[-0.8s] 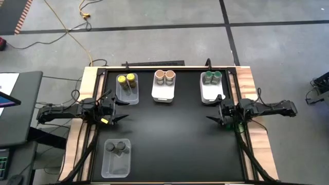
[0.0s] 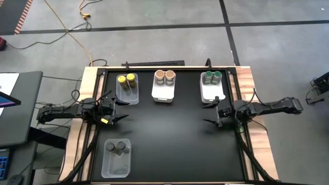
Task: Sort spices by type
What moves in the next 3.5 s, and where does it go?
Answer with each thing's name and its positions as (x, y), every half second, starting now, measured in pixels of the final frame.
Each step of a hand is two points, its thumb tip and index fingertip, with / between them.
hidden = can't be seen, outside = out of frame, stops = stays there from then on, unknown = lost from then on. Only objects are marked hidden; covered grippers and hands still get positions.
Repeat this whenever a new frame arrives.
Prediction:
human hand: outside outside outside outside outside (1, 172)/(16, 160) (1, 182)/(12, 173) (4, 184)/(11, 179)

